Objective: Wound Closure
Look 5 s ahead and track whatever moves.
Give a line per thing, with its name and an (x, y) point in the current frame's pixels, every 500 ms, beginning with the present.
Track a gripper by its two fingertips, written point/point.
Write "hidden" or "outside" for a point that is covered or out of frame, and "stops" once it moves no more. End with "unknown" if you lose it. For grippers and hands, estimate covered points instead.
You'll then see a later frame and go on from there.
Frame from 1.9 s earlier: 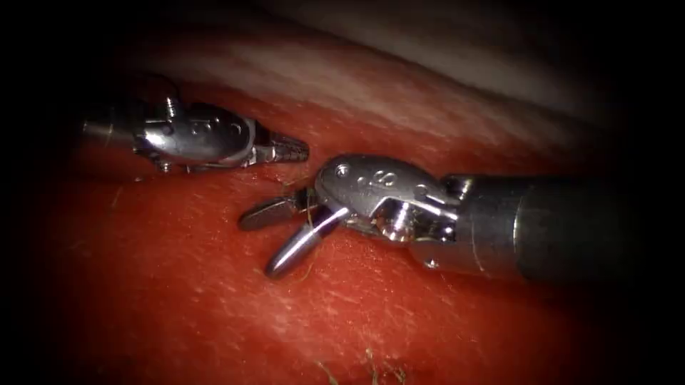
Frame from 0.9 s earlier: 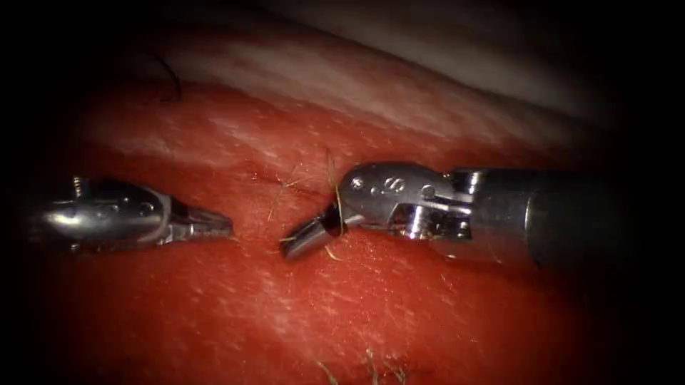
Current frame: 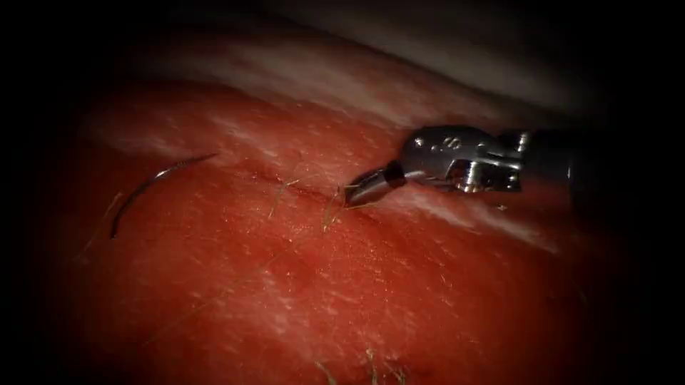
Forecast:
curved suture needle: (154, 183) (115, 230) (106, 240) (116, 181) (175, 154) (206, 133) (232, 113) (248, 96) (255, 81) hidden (259, 171)
thin yellow suture thread: (244, 276) (251, 273) (252, 273) (270, 252) (310, 205) (309, 190) (301, 181) (301, 170) (313, 159) (351, 187) (360, 209)
left gripper: outside outside outside (136, 289)/(135, 305) (282, 102)/(280, 119) (323, 52)/(321, 68) (343, 28)/(341, 43) (356, 21)/(354, 34) (356, 38)/(354, 48) (316, 136)/(315, 145) (312, 196)/(311, 206)
right gripper: (345, 194)/(349, 203) (359, 175)/(363, 184) (362, 165)/(366, 174) (399, 132)/(395, 175) (440, 112)/(432, 166) (387, 92)/(380, 130) (320, 72)/(315, 90) (260, 68)/(257, 76) (217, 86)/(215, 95) (291, 126)/(287, 136) (339, 157)/(334, 165)

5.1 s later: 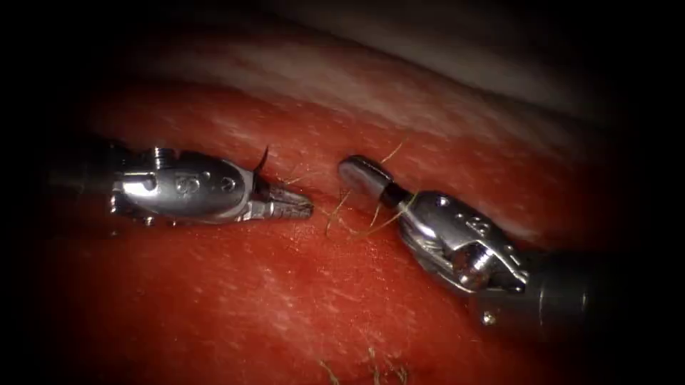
curved suture needle: (259, 171) (265, 169) (265, 169) (262, 142) (258, 103) (268, 93) (282, 89) (289, 79) (296, 70) (303, 59) (305, 52)
thin yellow suture thread: (361, 212) (369, 205) (371, 188) (366, 185) (357, 183) (348, 165) (343, 162) (338, 167) (333, 173) (338, 172) (345, 167)
left gripper: (312, 203)/(311, 213) (327, 192)/(325, 203) (335, 191)/(333, 201) (337, 140)/(335, 149) (342, 60)/(341, 68) (347, 14)/(346, 22) outside outside outside outside outside
right gripper: (345, 160)/(340, 169) (391, 154)/(369, 164) (384, 137)/(377, 142) (369, 147)/(363, 153) (354, 181)/(349, 188) (342, 217)/(338, 224) (337, 238)/(329, 249) (341, 245)/(323, 271) (344, 251)/(316, 292) (363, 233)/(330, 280) (410, 179)/(383, 227)

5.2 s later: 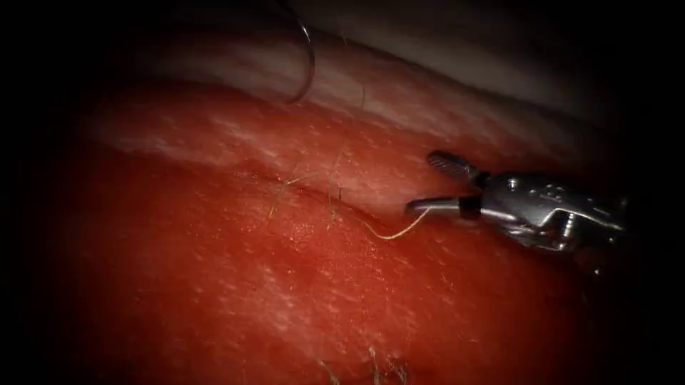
curved suture needle: (305, 51) (287, 42) (283, 43) (289, 39) (293, 37) (270, 38) (261, 47) (260, 62) (274, 86) stops
thin yellow suture thread: (346, 167) (347, 170) (346, 174) (344, 175) (341, 175) (304, 168) (297, 168) (307, 169) (334, 160) stops
left gripper: outside outside outside outside outside outside outside (366, 3)/(366, 18) (335, 12)/(339, 48) (280, 45)/(283, 90) (333, 112)/(336, 153)
right gripper: (429, 157)/(407, 207) (398, 136)/(376, 189) (346, 138)/(321, 186) (309, 134)/(283, 178) (276, 153)/(268, 169) (309, 139)/(289, 176) (359, 142)/(337, 186) (400, 151)/(381, 196) (413, 156)/(394, 200) (437, 160)/(416, 208) (454, 166)/(430, 214)

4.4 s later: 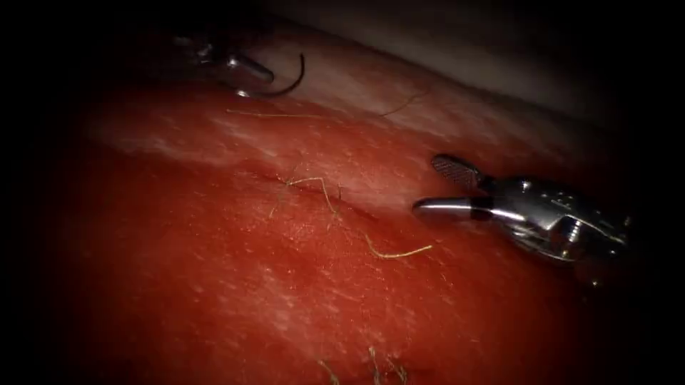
thin yellow suture thread: (334, 160) (334, 160) (334, 160) (334, 160) (333, 147) (332, 140) (333, 137) (335, 137) (330, 134) (325, 125) (332, 117)
left gripper: (270, 32)/(272, 78) (322, 98)/(325, 140) (375, 165)/(378, 202) (427, 231)/(431, 264) (394, 175)/(392, 185) (366, 134)/(364, 144) (363, 130)/(362, 141) (368, 134)/(367, 145) (359, 129)/(357, 140) (279, 116)/(277, 127) (171, 117)/(171, 136)
right gripper: (433, 159)/(413, 206) (450, 165)/(427, 212) (467, 171)/(441, 219) (484, 176)/(455, 225) (449, 183)/(421, 232) (366, 174)/(335, 224) (305, 157)/(271, 206) (293, 155)/(271, 187) (287, 156)/(271, 181) (364, 150)/(332, 198) (452, 150)/(423, 199)

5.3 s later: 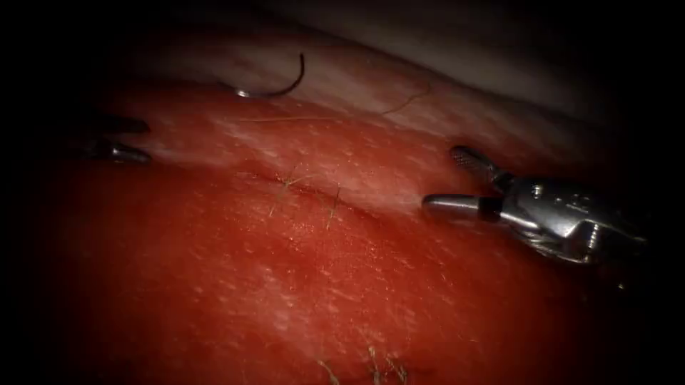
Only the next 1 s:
left gripper: (147, 127)/(149, 159) outside (188, 136)/(190, 196)
right gripper: (452, 151)/(423, 200) (452, 152)/(422, 202) (434, 147)/(408, 208)

